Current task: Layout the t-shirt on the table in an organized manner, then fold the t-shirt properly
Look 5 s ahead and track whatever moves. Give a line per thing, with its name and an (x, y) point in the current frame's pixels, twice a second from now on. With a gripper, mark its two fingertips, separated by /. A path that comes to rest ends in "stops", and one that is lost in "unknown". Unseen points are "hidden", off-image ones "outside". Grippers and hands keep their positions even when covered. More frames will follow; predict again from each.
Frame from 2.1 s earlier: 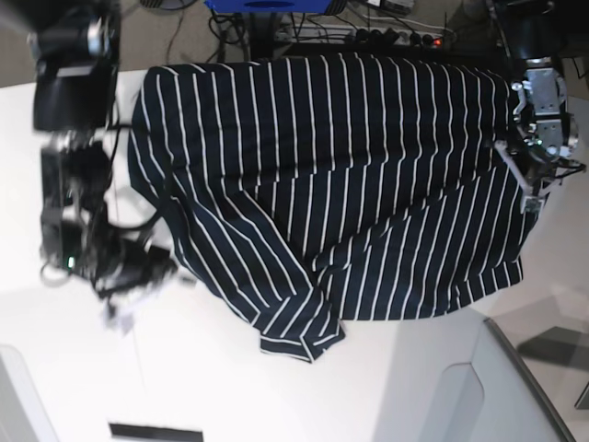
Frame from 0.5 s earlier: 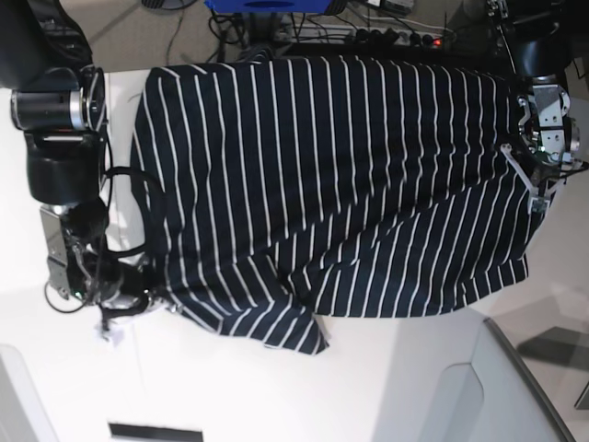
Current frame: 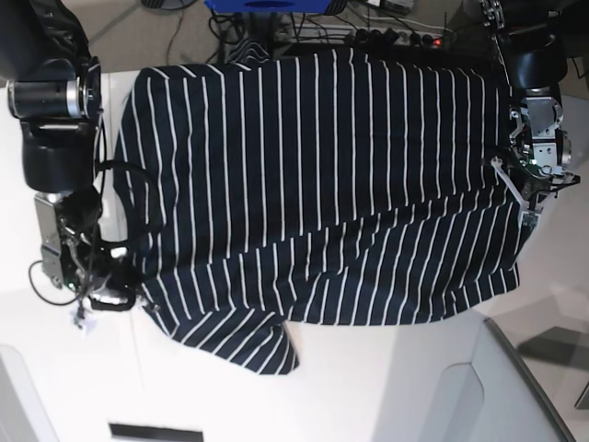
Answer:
navy striped t-shirt: (311, 192) (311, 192) (311, 192) (304, 195) (305, 195) (306, 196) (298, 209) (278, 240) (267, 259) stops
robot's left gripper: (523, 184)/(522, 183) (554, 198)/(552, 198) (535, 212)/(533, 212) (517, 238)/(516, 238) (543, 224)/(542, 224) (518, 135)/(516, 135) (511, 178)/(509, 178) (469, 257)/(468, 257) (470, 326)/(468, 326) (506, 233)/(504, 233) (520, 159)/(519, 159)
robot's right gripper: (135, 295)/(127, 290) (176, 329)/(149, 320) (155, 293)/(154, 293) (106, 285)/(105, 285) (124, 267)/(122, 267) (144, 158)/(143, 157) (135, 177)/(134, 176) (104, 236)/(103, 236) (89, 283)/(87, 283) (62, 224)/(40, 202) (101, 166)/(82, 144)

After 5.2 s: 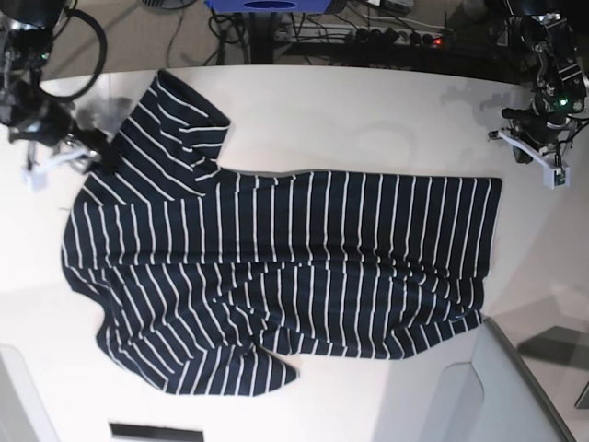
navy striped t-shirt: (267, 259) (267, 259) (267, 259) (267, 259) (267, 259) (272, 245) (277, 231) (278, 223) (279, 219) (279, 214) (281, 210)
robot's left gripper: (520, 156)/(519, 156) (526, 153)/(505, 158) (519, 154)/(494, 167) (507, 176)/(485, 194) (476, 194)/(469, 198) (483, 196)/(481, 196) (504, 157)/(502, 158) (494, 133)/(492, 133) (497, 112)/(495, 112) (494, 106)/(492, 106) (513, 102)/(511, 102)
robot's right gripper: (120, 168)/(99, 150) (150, 171)/(132, 157) (143, 152)/(142, 151) (143, 152)/(143, 152) (143, 152)/(143, 152) (127, 156)/(126, 156) (124, 129)/(123, 129) (125, 104)/(124, 103) (114, 91)/(114, 91) (114, 86)/(113, 86) (128, 81)/(127, 80)

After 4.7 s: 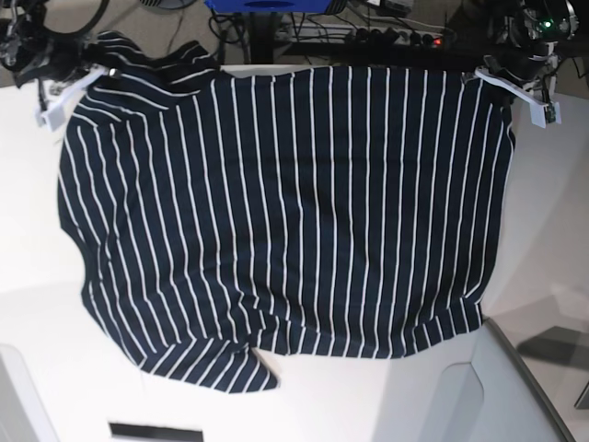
robot's left gripper: (497, 100)/(495, 101) (511, 102)/(509, 102) (506, 100)/(504, 101) (506, 106)/(504, 107) (506, 106)/(504, 107) (507, 106)/(504, 107) (507, 106)/(505, 107) (507, 106)/(505, 107) (507, 106)/(505, 107) (504, 99)/(502, 100) (504, 101)/(502, 101)
robot's right gripper: (120, 85)/(120, 85) (118, 80)/(117, 80) (89, 113)/(68, 99) (102, 193)/(102, 193) (94, 201)/(94, 200) (76, 198)/(76, 198) (58, 194)/(58, 194) (76, 227)/(76, 227) (73, 217)/(73, 217) (73, 227)/(73, 227) (77, 138)/(61, 116)

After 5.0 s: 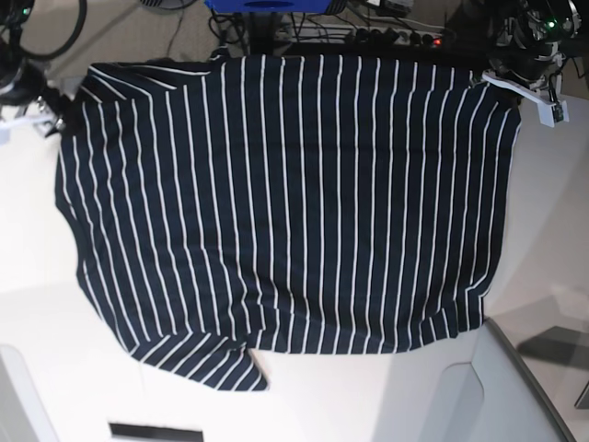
navy striped t-shirt: (282, 208) (282, 208) (282, 208) (282, 208) (282, 208) (283, 208) (280, 242) (279, 250) (277, 254) stops
robot's left gripper: (504, 101)/(502, 101) (506, 101)/(504, 102) (509, 103)/(507, 104) (509, 102)/(507, 103) (509, 102)/(507, 103) (514, 114)/(512, 115) (535, 153)/(533, 154) (518, 193)/(516, 193) (515, 214)/(513, 215) (495, 217)/(492, 217) (574, 217)/(531, 244)
robot's right gripper: (77, 138)/(61, 116) (95, 102)/(77, 82) (112, 97)/(93, 77) (123, 96)/(104, 76) (115, 81)/(114, 81) (110, 133)/(110, 132) (78, 208)/(78, 207) (95, 245)/(94, 245) (95, 252)/(94, 252) (91, 258)/(88, 255) (73, 237)/(51, 218)

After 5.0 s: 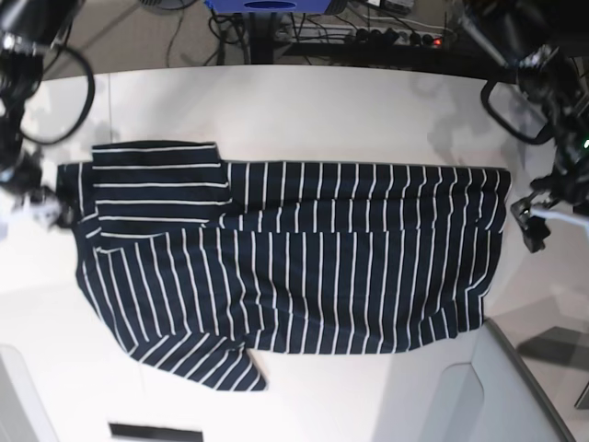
navy striped t-shirt: (276, 258) (276, 258) (276, 258) (279, 260) (288, 266) (293, 268) (287, 265) (278, 260) stops
robot's left gripper: (574, 217)/(531, 244) (555, 127)/(511, 140) (554, 127)/(510, 141) (554, 127)/(510, 141) (554, 130)/(510, 143) (546, 113)/(504, 128) (546, 120)/(505, 136) (547, 121)/(505, 137) (545, 118)/(504, 134) stops
robot's right gripper: (73, 237)/(51, 218) (100, 165)/(81, 148) (103, 173)/(86, 154) (117, 162)/(113, 159) (121, 237)/(120, 236) (135, 286)/(134, 285) (127, 250)/(127, 249) (114, 189)/(113, 188) (116, 160)/(115, 159) (111, 160)/(96, 140) (114, 171)/(100, 150)

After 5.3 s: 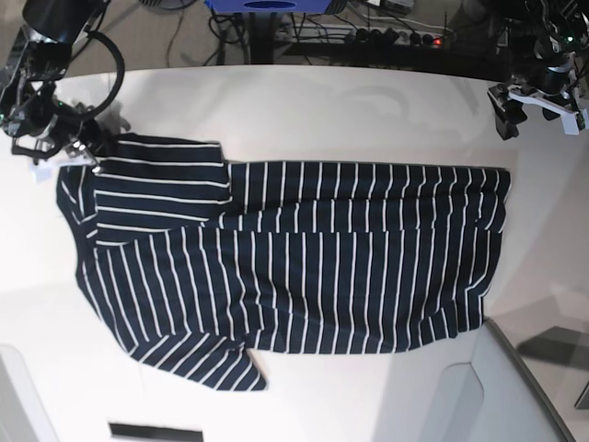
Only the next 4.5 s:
robot's left gripper: (543, 117)/(503, 133) (543, 117)/(503, 134) (543, 117)/(503, 134) (544, 118)/(503, 134) (544, 117)/(503, 134) (544, 116)/(503, 133) (536, 131)/(493, 144) (531, 121)/(490, 135) (520, 136)/(481, 155) (508, 167)/(476, 192)
robot's right gripper: (111, 155)/(111, 154) (112, 225)/(112, 224) (121, 266)/(121, 265) (131, 320)/(131, 319) (155, 344)/(154, 343) (118, 296)/(97, 274) (101, 186)/(94, 152) (85, 205)/(80, 174) (82, 182)/(81, 181) (82, 182)/(82, 180)

